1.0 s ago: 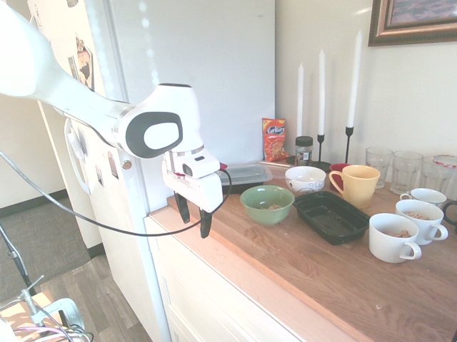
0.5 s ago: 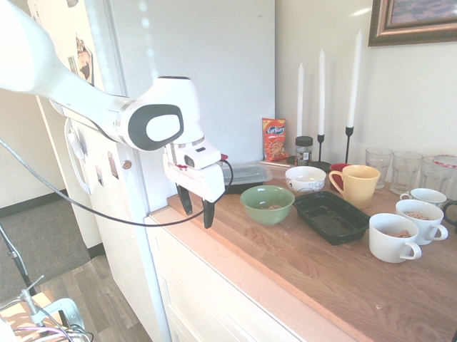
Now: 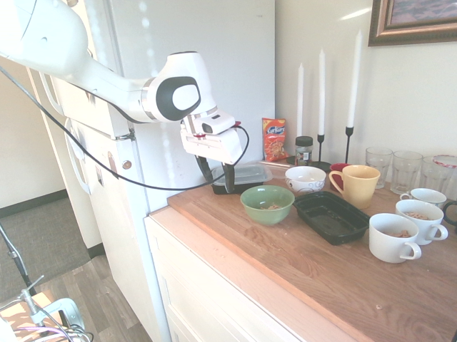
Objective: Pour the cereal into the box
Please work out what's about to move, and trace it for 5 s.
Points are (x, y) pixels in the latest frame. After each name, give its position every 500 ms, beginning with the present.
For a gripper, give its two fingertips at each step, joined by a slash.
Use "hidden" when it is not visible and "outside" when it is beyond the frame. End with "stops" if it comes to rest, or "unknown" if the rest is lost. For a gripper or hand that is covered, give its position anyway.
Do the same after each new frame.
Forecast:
green bowl: (267, 204) (267, 204) (267, 204) (267, 204) (265, 200) (264, 191) (262, 181) (271, 177) (286, 177) (302, 177) (310, 175)
cereal: (270, 210) (270, 210) (270, 210) (269, 210) (267, 206) (264, 197) (261, 189) (269, 186) (285, 187) (301, 187) (314, 192)
gripper: (232, 188)/(214, 182) (255, 183)/(238, 177) (264, 202)/(247, 196) (263, 205)/(247, 199) (260, 204)/(252, 201) (257, 201)/(254, 200) (250, 181)/(248, 180) (251, 158)/(249, 157) (273, 157)/(272, 155) (293, 161)/(291, 158) (303, 156)/(302, 153)

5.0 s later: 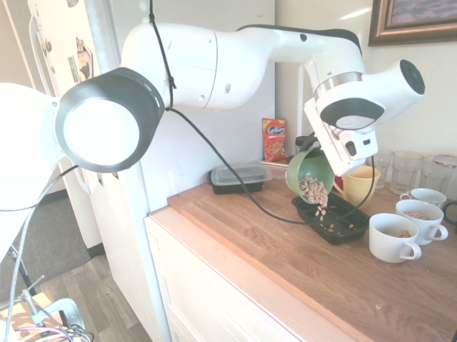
green bowl: (310, 175) (309, 175) (310, 173) (312, 171) (312, 163) (296, 161) (273, 170) (250, 184) (252, 196) (253, 201) (252, 202)
cereal: (314, 192) (320, 209) (323, 215) (326, 220) (329, 222) stops
gripper: (303, 156)/(302, 153) (304, 155)/(303, 152) (310, 150)/(310, 147) (311, 151)/(310, 148) (301, 145)/(300, 143) (276, 149)/(274, 148) (259, 169)/(257, 170) (238, 184)/(237, 185) (240, 195)/(238, 196) (242, 203)/(240, 203) (241, 202)/(240, 203)

